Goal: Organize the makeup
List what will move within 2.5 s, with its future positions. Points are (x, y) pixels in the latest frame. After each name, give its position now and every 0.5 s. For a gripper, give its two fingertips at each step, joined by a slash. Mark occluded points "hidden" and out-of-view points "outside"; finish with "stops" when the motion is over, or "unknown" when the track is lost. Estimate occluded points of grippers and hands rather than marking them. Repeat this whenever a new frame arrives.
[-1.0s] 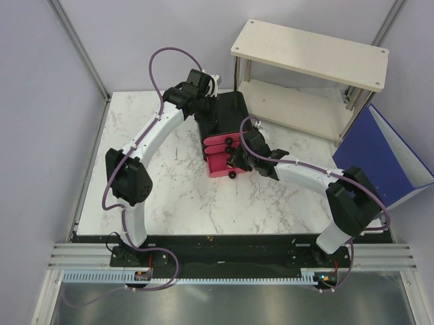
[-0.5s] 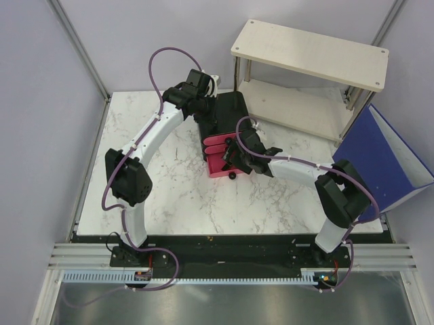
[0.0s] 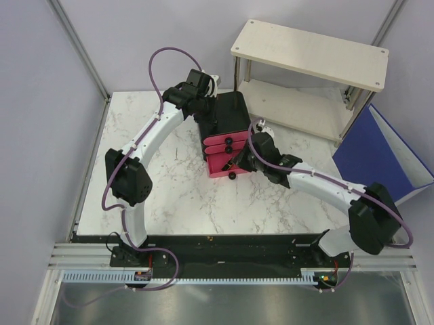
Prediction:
pink drawer with black knob: (231, 165) (231, 165) (230, 164) (230, 161) (227, 151) (227, 151)
robot's left gripper: (217, 124)/(217, 124) (216, 124)/(216, 124) (216, 124)/(216, 124) (216, 124)/(216, 124) (215, 124)/(215, 124) (195, 128)/(209, 131)
robot's right gripper: (234, 160)/(234, 160) (249, 191)/(249, 191) (238, 186)/(238, 186) (230, 175)/(230, 175) (217, 160)/(217, 160) (234, 157)/(234, 157)

